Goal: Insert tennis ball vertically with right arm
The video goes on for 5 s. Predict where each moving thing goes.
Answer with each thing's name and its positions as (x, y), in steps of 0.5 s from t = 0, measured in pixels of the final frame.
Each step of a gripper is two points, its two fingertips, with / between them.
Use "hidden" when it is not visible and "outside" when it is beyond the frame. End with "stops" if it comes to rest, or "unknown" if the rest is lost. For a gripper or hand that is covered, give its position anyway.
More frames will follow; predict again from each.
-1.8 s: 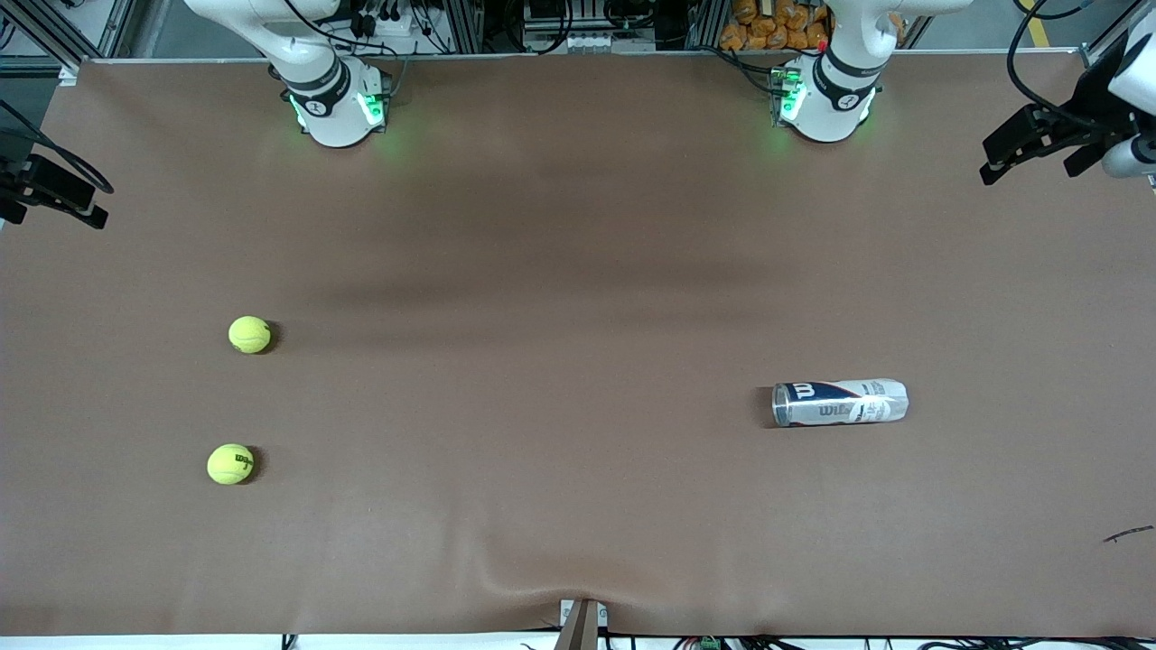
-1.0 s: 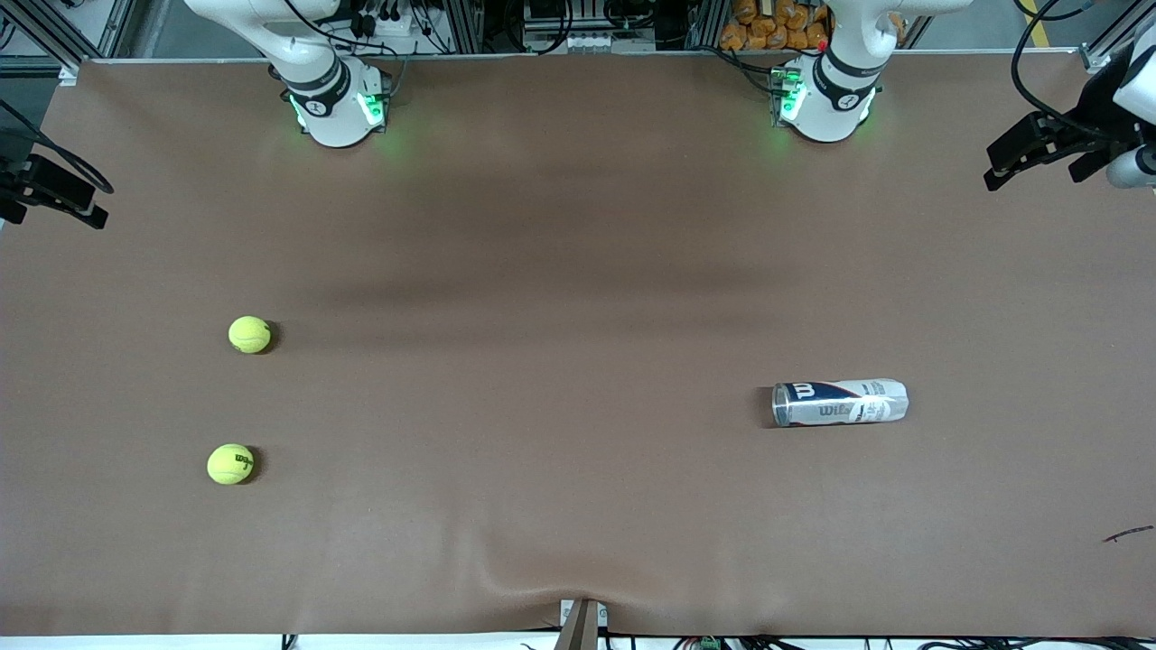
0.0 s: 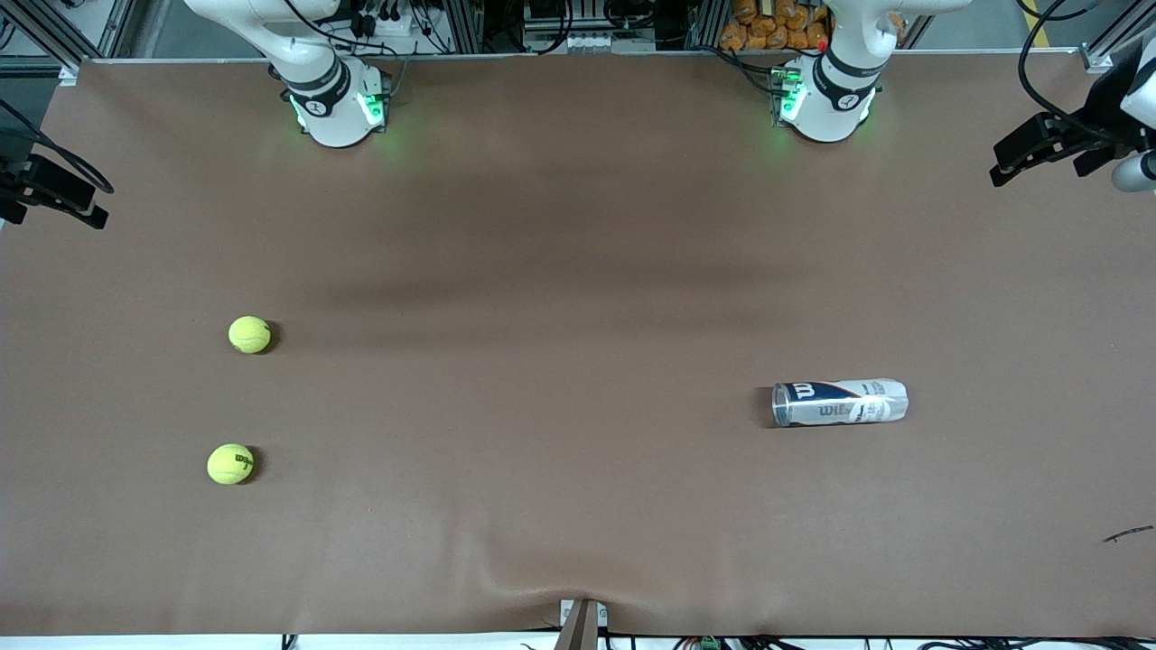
robot's left gripper: (996, 180)/(1073, 169) (977, 203)/(1051, 193) (934, 272)/(1001, 267) (881, 317)/(939, 317) (860, 326)/(917, 337) (859, 340)/(902, 373) (866, 357)/(896, 400) (861, 374)/(883, 420) (849, 377)/(864, 423) stops
robot's right gripper: (27, 217)/(102, 221) (27, 217)/(102, 221) (27, 217)/(102, 221) (28, 217)/(103, 221) (28, 217)/(103, 221) (28, 217)/(103, 221) (29, 218)/(104, 221) (29, 218)/(104, 222) (33, 221)/(107, 225) (85, 268)/(153, 272) (163, 308)/(225, 308)

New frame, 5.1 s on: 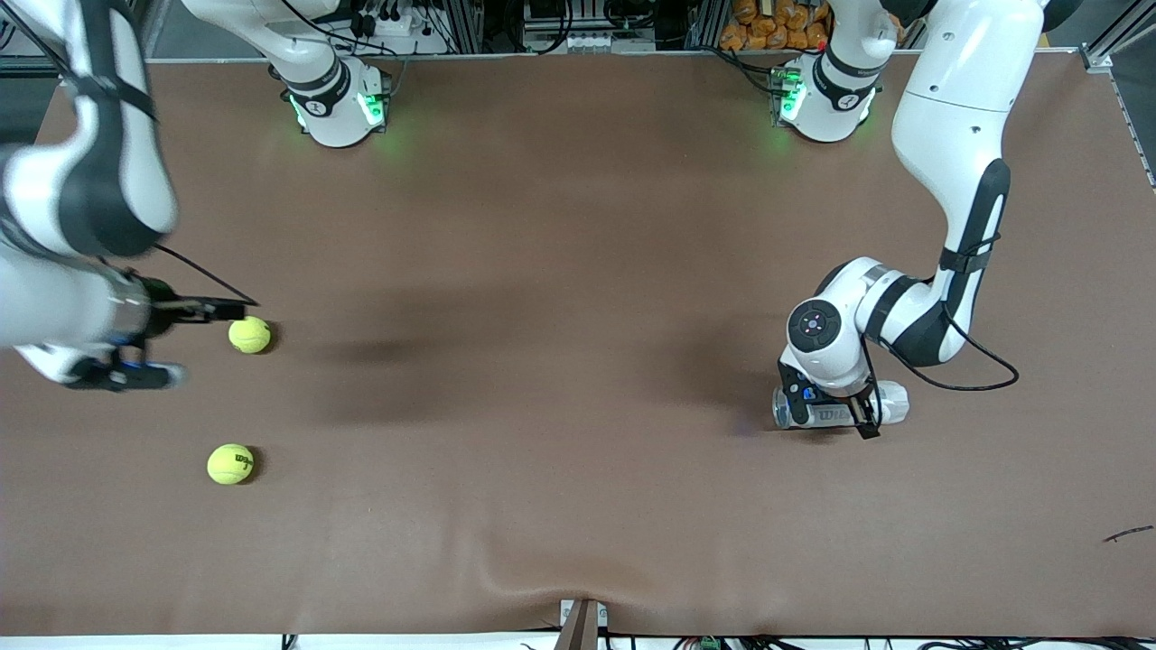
yellow tennis ball: (249, 334) (249, 334) (249, 334) (249, 334) (249, 334) (249, 334) (249, 334) (249, 338) (233, 367) (259, 372) (339, 364)
white and blue tennis ball can: (840, 404) (840, 403) (840, 404) (800, 403) (737, 401) (656, 397) (565, 391) (521, 379) (511, 369) stops
robot's left gripper: (856, 382)/(873, 427) (855, 381)/(872, 425) (857, 385)/(870, 422) (859, 392)/(871, 422) (794, 396)/(808, 427) (667, 388)/(682, 420) (568, 392)/(582, 423) (518, 379)/(535, 406) (506, 372)/(525, 398) stops
robot's right gripper: (183, 313)/(243, 312) (210, 322)/(265, 323) (202, 322)/(256, 325) (207, 321)/(261, 323) (216, 330)/(267, 331) (221, 335)/(266, 332) (226, 331)/(270, 326) (235, 333)/(264, 328) (211, 366)/(244, 360) (237, 367)/(267, 364) (328, 355)/(356, 366)

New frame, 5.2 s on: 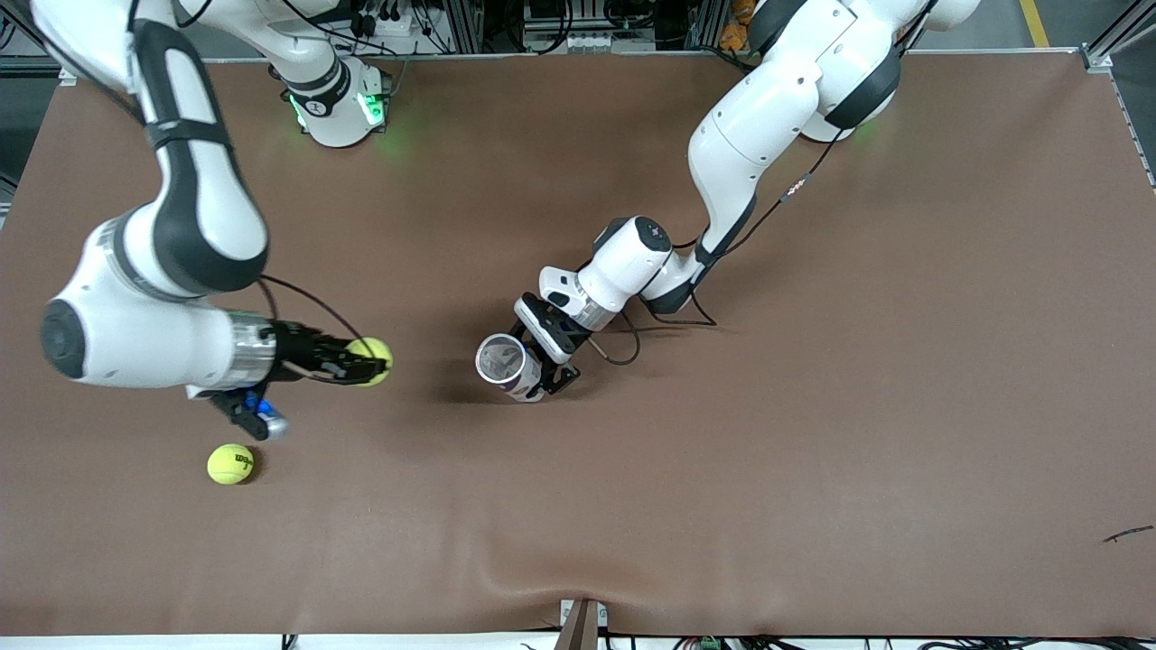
yellow tennis ball: (368, 361) (428, 356) (488, 351) (503, 355) (506, 361) (509, 367) stops
robot's right gripper: (354, 348)/(382, 364) (445, 343)/(468, 369) (490, 335)/(512, 362) (475, 333)/(506, 373) (367, 378)/(411, 399) (278, 421)/(327, 410) (238, 461)/(278, 424) (219, 478)/(249, 431) (207, 486)/(235, 438) (207, 493)/(235, 445) (220, 488)/(239, 456)

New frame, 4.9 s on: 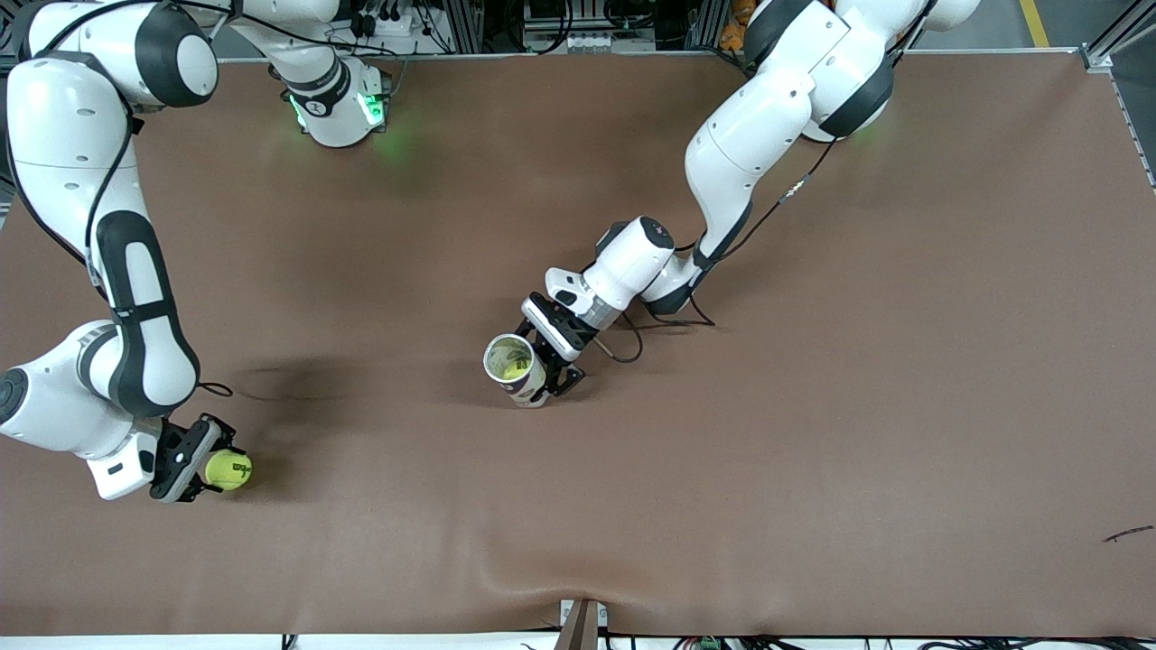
yellow tennis ball: (228, 468) (249, 457) (277, 436) (345, 400) (441, 375) (478, 362) (510, 357) (515, 368) stops
robot's right gripper: (217, 489)/(239, 453) (235, 484)/(255, 452) (264, 451)/(289, 424) (329, 409)/(358, 398) (429, 374)/(457, 385) (486, 350)/(514, 366) (480, 343)/(513, 364) (458, 350)/(497, 375) (367, 365)/(415, 374) (225, 351)/(276, 345) (143, 279)/(205, 271)

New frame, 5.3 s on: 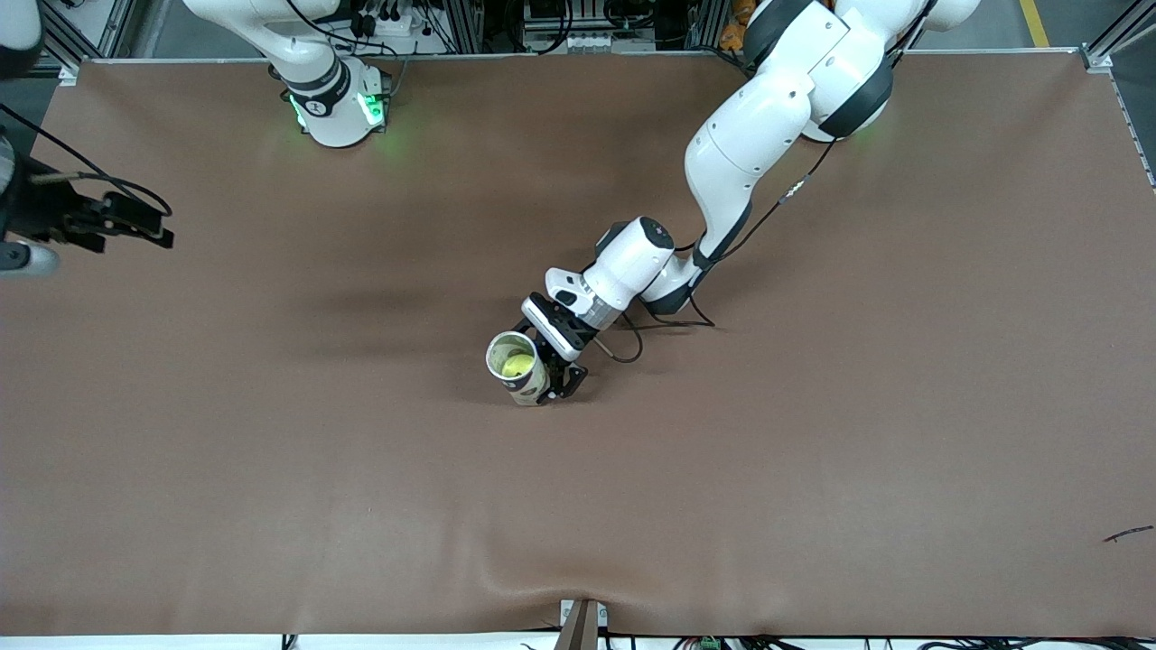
robot's left gripper: (507, 366)/(537, 403) (514, 357)/(545, 392) (529, 342)/(560, 376) (556, 343)/(591, 375) (619, 376)/(660, 405) (687, 381)/(734, 408) (808, 375)/(868, 393) (903, 341)/(974, 353) (951, 308)/(1025, 315) (979, 267)/(1058, 270) (1001, 263)/(1081, 262)
robot's right gripper: (108, 247)/(171, 242) (61, 220)/(132, 221) (39, 217)/(113, 219) (35, 220)/(109, 222) (29, 221)/(105, 222) (14, 218)/(92, 220) (17, 214)/(94, 216) (26, 206)/(101, 209) stops

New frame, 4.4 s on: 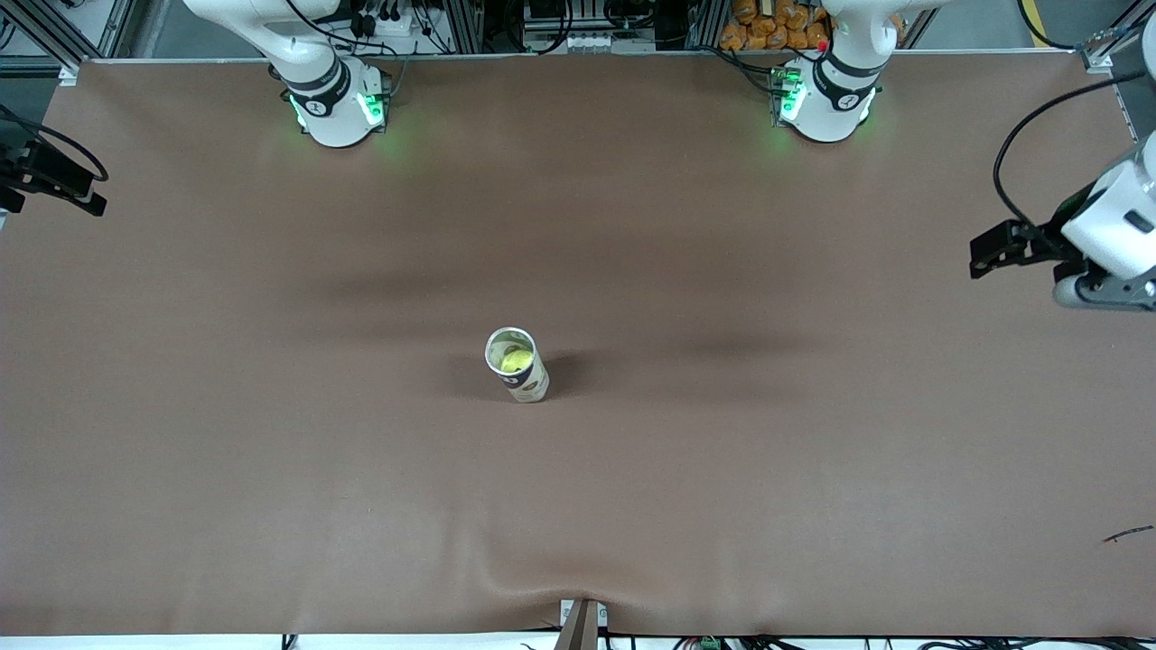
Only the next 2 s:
robot's left gripper: (975, 274)/(1053, 277) (998, 262)/(1078, 262) (995, 262)/(1074, 258) (957, 243)/(1033, 237) (934, 214)/(1007, 205)

